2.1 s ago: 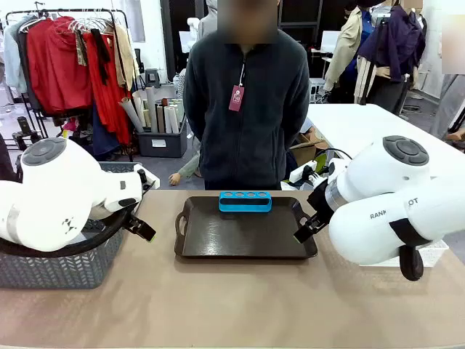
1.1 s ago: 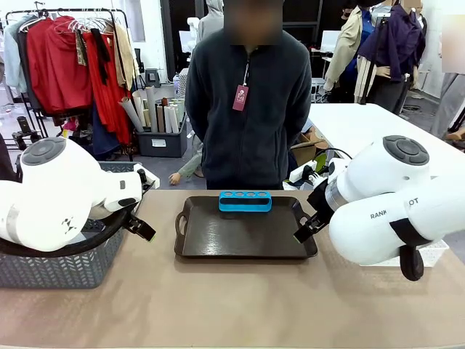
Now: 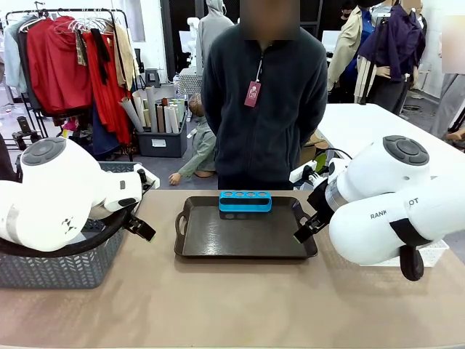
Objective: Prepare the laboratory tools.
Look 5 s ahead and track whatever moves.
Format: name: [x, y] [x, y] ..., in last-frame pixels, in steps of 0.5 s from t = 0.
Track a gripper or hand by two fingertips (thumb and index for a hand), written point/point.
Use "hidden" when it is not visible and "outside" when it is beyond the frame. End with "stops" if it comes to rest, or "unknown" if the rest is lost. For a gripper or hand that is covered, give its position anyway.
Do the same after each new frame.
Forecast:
robot's left gripper: [151, 239]/[128, 224] [154, 237]/[133, 221] [148, 227]/[127, 209] [150, 229]/[130, 211] [155, 229]/[136, 209] [161, 208]/[145, 185] [157, 200]/[143, 177] [159, 201]/[145, 178] [160, 202]/[146, 179] [158, 198]/[151, 179] [143, 165]/[140, 147]
robot's right gripper: [312, 216]/[290, 232] [317, 213]/[295, 231] [322, 211]/[299, 231] [323, 212]/[301, 231] [313, 217]/[291, 236] [295, 208]/[275, 224] [308, 187]/[289, 200] [307, 189]/[288, 202] [307, 190]/[288, 203] [300, 184]/[283, 196] [311, 142]/[298, 151]

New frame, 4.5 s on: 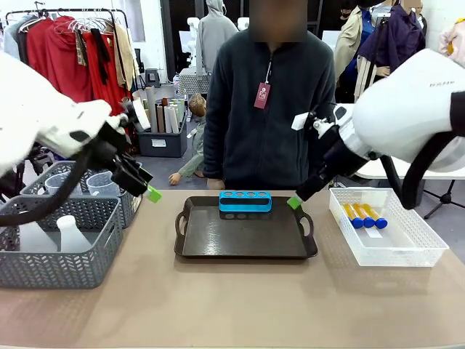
yellow test tube with blue cap: [374, 216] [374, 216] [374, 216] [374, 216] [374, 216] [374, 216] [374, 216] [377, 212] [381, 205] [317, 142] [264, 80]
hand on the left: [223, 191]/[217, 198] [222, 191]/[217, 198] [222, 191]/[216, 197] [221, 190]/[215, 197] [221, 191]/[216, 198] [222, 191]/[216, 198] [222, 190]/[216, 197] [220, 190]/[215, 197] [218, 190]/[213, 197] [213, 192]/[207, 198] [210, 193]/[204, 200]
hand on the right: outside outside outside [302, 196]/[306, 203] [306, 195]/[310, 202] [315, 175]/[320, 180] [356, 193]/[366, 199] [380, 210]/[392, 216] [379, 203]/[392, 209] [322, 135]/[320, 127] [264, 72]/[260, 63]
robot's left gripper: [158, 198]/[151, 179] [143, 165]/[140, 147] [139, 132]/[135, 114] [142, 119]/[138, 101] [145, 109]/[140, 94] [146, 109]/[141, 94] [146, 109]/[141, 93] [145, 111]/[140, 96] [105, 137]/[96, 128] [62, 157]/[42, 147] [62, 161]/[41, 151]
robot's right gripper: [300, 184]/[283, 196] [311, 142]/[298, 151] [331, 107]/[317, 116] [336, 91]/[323, 100] [339, 98]/[325, 108] stops

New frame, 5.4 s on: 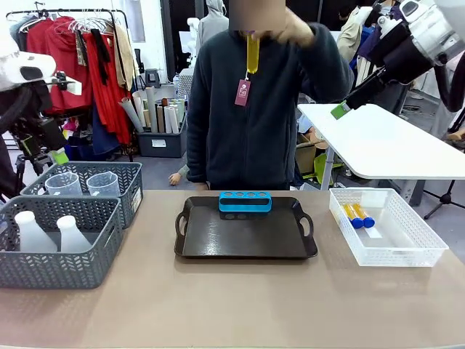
yellow test tube with blue cap: [253, 51] [252, 4] hidden hidden [261, 57] [261, 156] [261, 183] [262, 192] stops
hand on the left: [208, 193]/[202, 200] [209, 193]/[203, 200] [209, 193]/[203, 200] [210, 193]/[204, 200] [210, 193]/[204, 199] [209, 191]/[203, 198] [207, 190]/[202, 197] [203, 189]/[198, 195] [203, 188]/[198, 194] [208, 188]/[204, 193] [216, 187]/[211, 192]
hand on the right: [254, 36]/[246, 30] outside outside outside [262, 40]/[256, 31] [262, 148]/[258, 142] [261, 174]/[258, 168] [268, 181]/[256, 171] [290, 171]/[282, 164] [320, 171]/[324, 174] [355, 189]/[363, 197]
robot's left gripper: [62, 162]/[38, 152] [51, 184]/[19, 178] [43, 205]/[9, 203] [45, 220]/[12, 219] [40, 222]/[13, 221] [33, 223]/[23, 223] [25, 221]/[25, 221] [30, 214]/[15, 214] [37, 215]/[4, 215] [34, 222]/outside [32, 228]/[2, 227]

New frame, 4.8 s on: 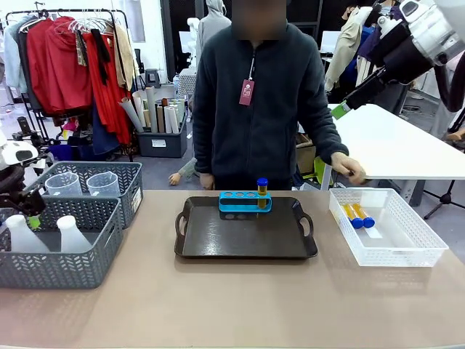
yellow test tube with blue cap: [363, 216] [363, 216] [365, 216] [343, 179] [320, 142] [283, 97] [259, 60] [249, 17] hidden hidden hidden
translucent white conical flask: [27, 243] [26, 243] [29, 240] [35, 198] [42, 157] [46, 141] [50, 139] [84, 135] [148, 127] [189, 132] [190, 133]
hand on the right: [349, 174]/[355, 182] [364, 211]/[376, 219] [365, 220]/[377, 223] [346, 178]/[351, 175] [327, 136]/[325, 127] [284, 88]/[283, 78] [261, 49]/[254, 43] [256, 1]/[246, 0] outside outside outside
robot's left gripper: [34, 226]/outside [27, 229]/[8, 228] [29, 225]/[13, 224] [40, 187]/[24, 186] [42, 138]/[26, 134] [45, 115]/[31, 108] [46, 119]/[32, 112] [82, 115]/[70, 107] [154, 109]/[145, 101] [192, 115]/[184, 107] [193, 116]/[185, 108]

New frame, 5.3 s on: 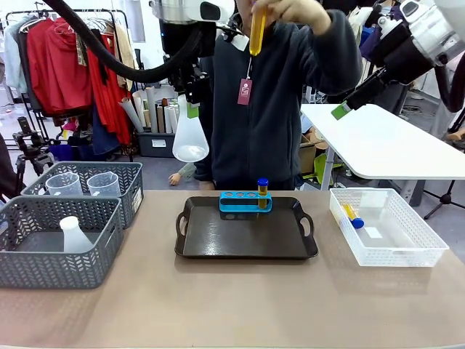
yellow test tube with blue cap: [258, 28] [252, 90] [250, 149] [251, 175] [251, 186] [251, 193] hidden hidden hidden [251, 193] [251, 193]
translucent white conical flask: [190, 134] [215, 152] [243, 173] [261, 194] [263, 202] [261, 200] [255, 185] [254, 188] [258, 196] [264, 207] [267, 220]
hand on the left: [213, 193]/[208, 199] [214, 192]/[209, 199] [213, 192]/[208, 198] [211, 192]/[206, 198] [209, 191]/[204, 198] [205, 191]/[200, 198] [199, 191]/[194, 197] [195, 188]/[191, 193] [200, 186]/[196, 191] [207, 185]/[203, 190] [208, 184]/[204, 189]
hand on the right: [262, 12]/[253, 7] [256, 76]/[250, 69] [253, 139]/[249, 132] [254, 167]/[247, 164] [254, 177]/[247, 176] [264, 174]/[263, 176] [302, 161]/[311, 168] [338, 177]/[346, 183] [347, 191]/[357, 197] [357, 211]/[369, 216] [354, 214]/[368, 220]
robot's left gripper: [194, 117]/[186, 109] [223, 142]/[217, 135] [247, 160]/[243, 152] [264, 181]/[260, 174] [269, 198]/[266, 191] [264, 183]/[261, 176] [258, 172]/[254, 166] [259, 174]/[255, 167] [264, 187]/[261, 179] [269, 198]/[268, 190] [272, 211]/[270, 203]

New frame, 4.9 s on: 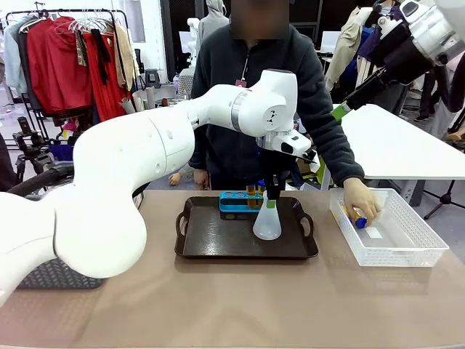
yellow test tube with blue cap: [355, 216] [360, 204] [337, 162] [315, 120] [290, 90] [267, 55] [256, 25] [254, 10] [251, 24] [247, 79] [242, 135]
hand on the right: [353, 218]/[368, 224] [355, 200]/[369, 202] [336, 159]/[344, 157] [316, 118]/[320, 112] [293, 86]/[290, 79] [270, 47]/[262, 38] [256, 16]/[254, 6] outside outside outside [242, 151]/[238, 144]
robot's left gripper: [272, 209]/[270, 201] [271, 213]/[269, 203] [275, 196]/[272, 179] [269, 174]/[260, 157] [243, 158]/[230, 142] [181, 169]/[165, 153] [159, 178]/[141, 163] [162, 178]/[143, 164] [147, 154]/[123, 148] [138, 159]/[111, 157] [118, 167]/[90, 167]

